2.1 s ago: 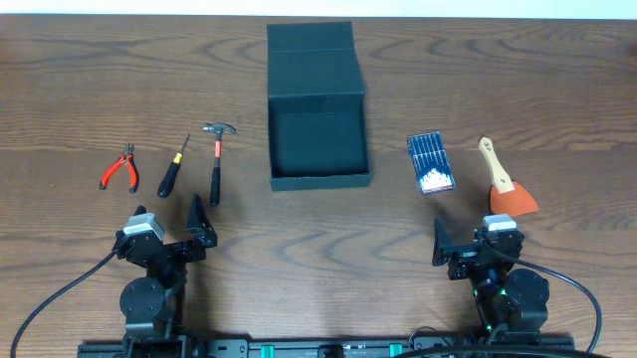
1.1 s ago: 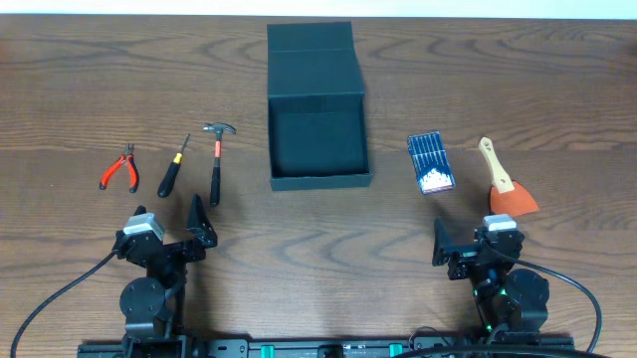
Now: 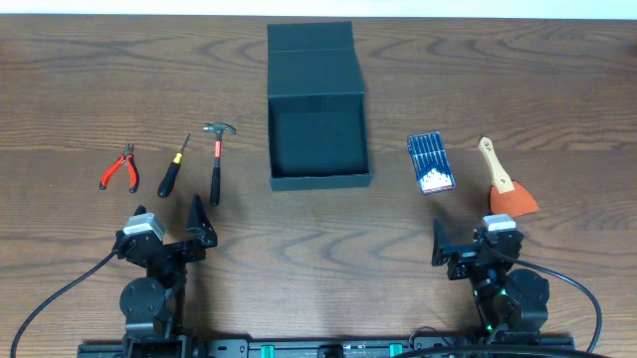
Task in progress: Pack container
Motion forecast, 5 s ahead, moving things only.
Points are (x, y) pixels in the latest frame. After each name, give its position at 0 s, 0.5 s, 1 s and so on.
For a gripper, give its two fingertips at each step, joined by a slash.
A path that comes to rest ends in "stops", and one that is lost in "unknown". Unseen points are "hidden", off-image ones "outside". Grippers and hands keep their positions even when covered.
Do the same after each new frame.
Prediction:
orange scraper with wooden handle: (507, 184) (507, 184) (507, 184) (507, 184) (507, 184) (507, 184) (507, 184) (505, 186) (505, 187) (505, 187) (497, 167)
robot's left gripper: (146, 208)/(195, 197) (153, 208)/(200, 197) (128, 181)/(185, 168) (92, 150)/(153, 136) (89, 157)/(148, 141) stops
robot's right gripper: (435, 221)/(486, 214) (431, 216)/(481, 206) (435, 171)/(486, 165) (458, 126)/(510, 127) (496, 135)/(546, 138) (482, 166)/(524, 160) (478, 179)/(515, 173) (480, 183)/(510, 180) (487, 181)/(508, 180) (492, 180)/(507, 180) (493, 173)/(508, 173)

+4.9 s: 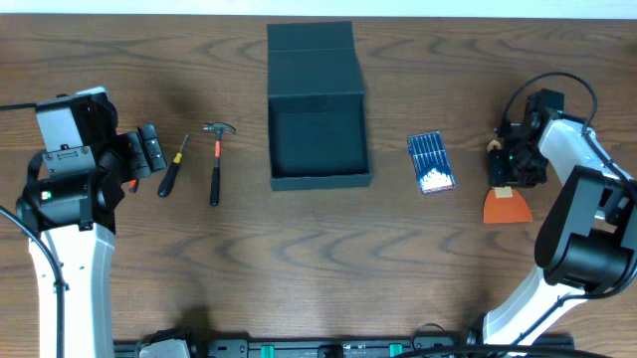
orange scraper with wooden handle: (505, 188) (469, 116) (342, 131) (318, 134) (323, 139) stops
robot's right gripper: (493, 182)/(507, 183) (444, 102)/(461, 96) (314, 138)/(317, 121) (317, 133)/(316, 118) (317, 148)/(317, 127) (331, 103)/(355, 70) (445, 130)/(487, 129) (418, 168)/(460, 161) (406, 165)/(443, 157) (410, 159)/(439, 154) (413, 157)/(443, 152)

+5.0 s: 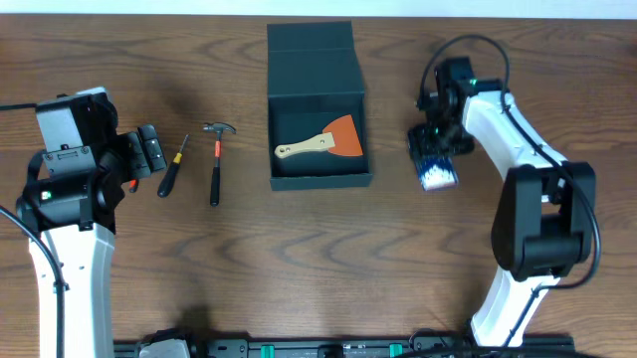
blue precision screwdriver set: (433, 159) (347, 114) (327, 125) (322, 133) (322, 139) stops
robot's left gripper: (90, 157)/(149, 142) (90, 157)/(149, 142) (90, 157)/(149, 142) (90, 157)/(149, 142) (90, 157)/(149, 142) (139, 179)/(190, 164) (162, 177)/(211, 173) (185, 140)/(227, 146) (202, 145)/(232, 150) (207, 140)/(231, 144) (202, 145)/(225, 147)
robot's right gripper: (413, 157)/(443, 152) (333, 118)/(354, 85) (321, 138)/(321, 105) (314, 149)/(312, 118) (309, 130)/(321, 87) (432, 82)/(486, 56) (471, 112)/(517, 118) (458, 129)/(498, 140) (458, 130)/(497, 140) (458, 136)/(496, 147) (458, 137)/(495, 148)

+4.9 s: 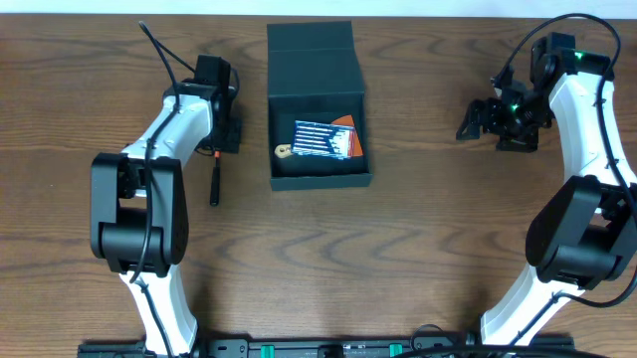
small claw hammer: (217, 161) (217, 161) (217, 161) (217, 161) (217, 162) (211, 159) (192, 124) hidden hidden hidden (323, 135)
robot's left gripper: (205, 143)/(228, 146) (202, 145)/(224, 148) (204, 150)/(224, 153) (207, 153)/(225, 154) (218, 153)/(222, 154) (214, 156)/(215, 156) (227, 104)/(228, 104) (330, 111)/(330, 112) (330, 119)/(330, 120) (317, 116)/(329, 132) (249, 57)/(293, 85)

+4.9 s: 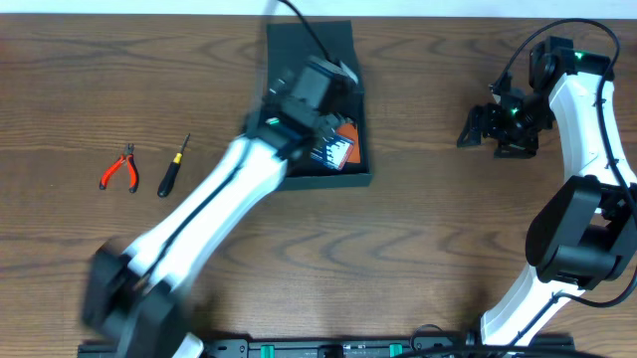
black and yellow screwdriver: (173, 169) (173, 169) (173, 169) (173, 169) (173, 169) (173, 169) (174, 170) (177, 160) hidden hidden (317, 113)
robot's left gripper: (282, 77)/(316, 106) (105, 115)/(160, 126) (153, 156)/(190, 166) (166, 171)/(188, 181) (160, 175)/(181, 181) (163, 176)/(180, 181) (169, 182)/(178, 184) (175, 173)/(177, 173) (248, 115)/(249, 117) (300, 132)/(300, 134) (297, 110)/(302, 141)

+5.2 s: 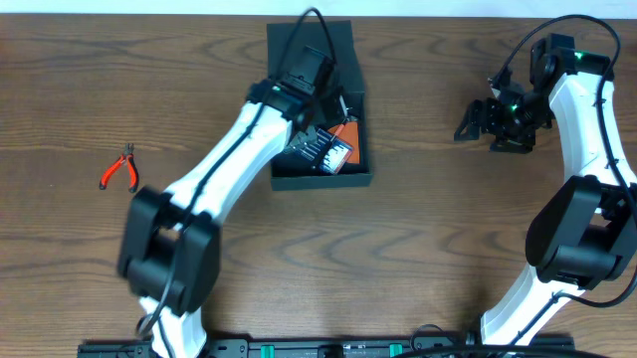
red-handled pliers: (120, 169) (120, 169) (120, 169) (120, 169) (122, 169) (125, 168) (128, 162) (130, 140) hidden hidden hidden
robot's left gripper: (283, 100)/(295, 134) (146, 105)/(192, 133) (98, 166)/(143, 169) (112, 177)/(153, 181) (119, 170)/(151, 173) (136, 181)/(151, 181) (145, 187)/(146, 187) (188, 115)/(189, 116) (285, 124)/(285, 125) (293, 133)/(297, 156) (276, 98)/(305, 142)
robot's right gripper: (456, 137)/(489, 148) (456, 137)/(489, 147) (456, 135)/(490, 146) (455, 134)/(490, 145) (455, 136)/(489, 150) (455, 138)/(488, 153) (455, 139)/(488, 154) (455, 136)/(488, 150) (455, 135)/(488, 149) (455, 136)/(488, 150) (433, 131)/(460, 138)

